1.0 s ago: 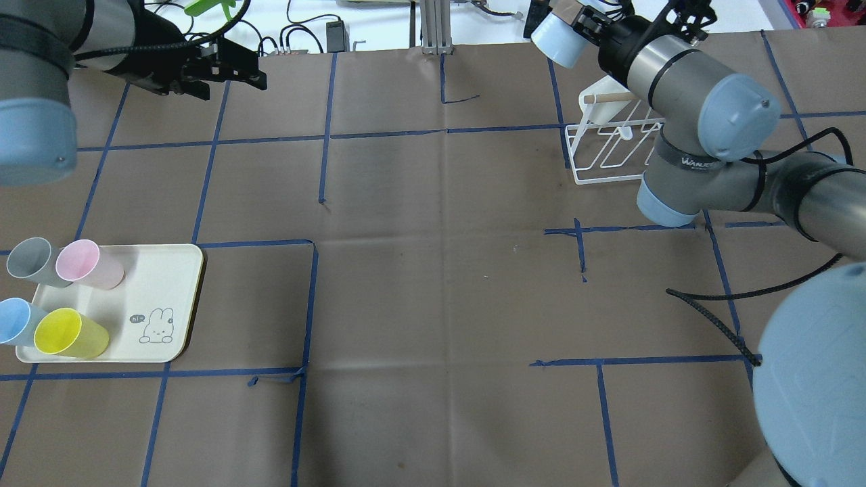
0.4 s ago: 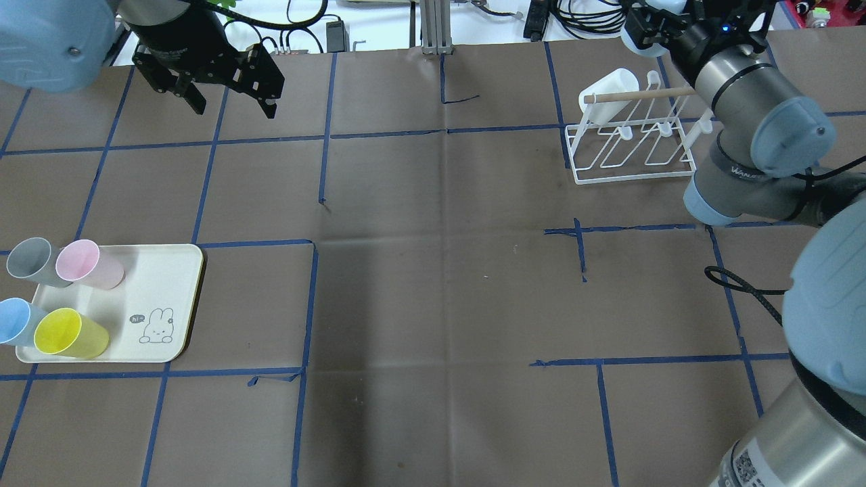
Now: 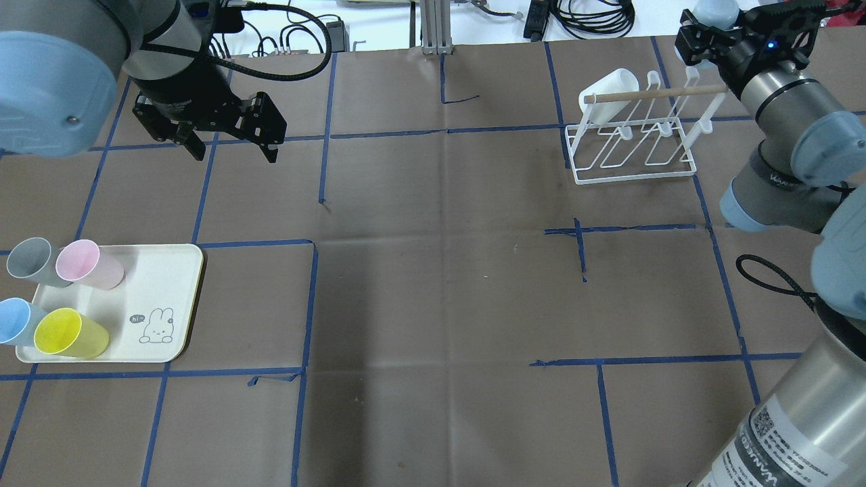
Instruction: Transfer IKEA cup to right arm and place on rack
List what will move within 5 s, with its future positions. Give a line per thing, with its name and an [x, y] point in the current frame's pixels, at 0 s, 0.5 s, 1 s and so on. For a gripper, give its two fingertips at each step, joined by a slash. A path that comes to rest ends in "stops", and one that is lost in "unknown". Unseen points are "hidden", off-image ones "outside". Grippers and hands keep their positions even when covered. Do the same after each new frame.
light blue cup: [713, 19] [718, 17] [719, 20] [709, 32] [697, 47] [683, 72] [677, 91] stops
robot's right gripper: [686, 10]/[725, 3] [697, 10]/[736, 3] [694, 14]/[731, 7] [684, 27]/[720, 21] [679, 36]/[714, 31] [665, 42]/[712, 35] [671, 30]/[720, 21] outside outside outside/[720, 4] [637, 41]/[693, 48]

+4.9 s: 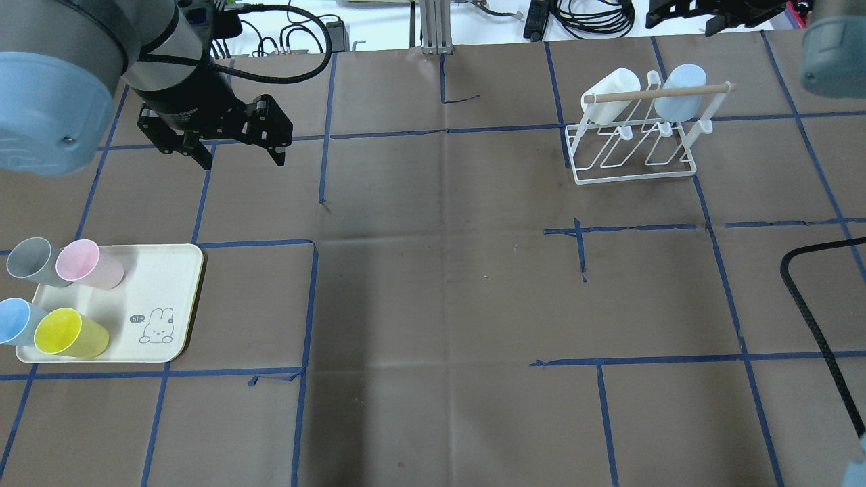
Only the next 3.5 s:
robot's right gripper: [647, 25]/[702, 33] [582, 111]/[642, 112] [593, 184]/[662, 178] [591, 216]/[662, 217] [583, 214]/[655, 215] [582, 197]/[655, 197] [581, 191]/[653, 191] [583, 189]/[656, 189]

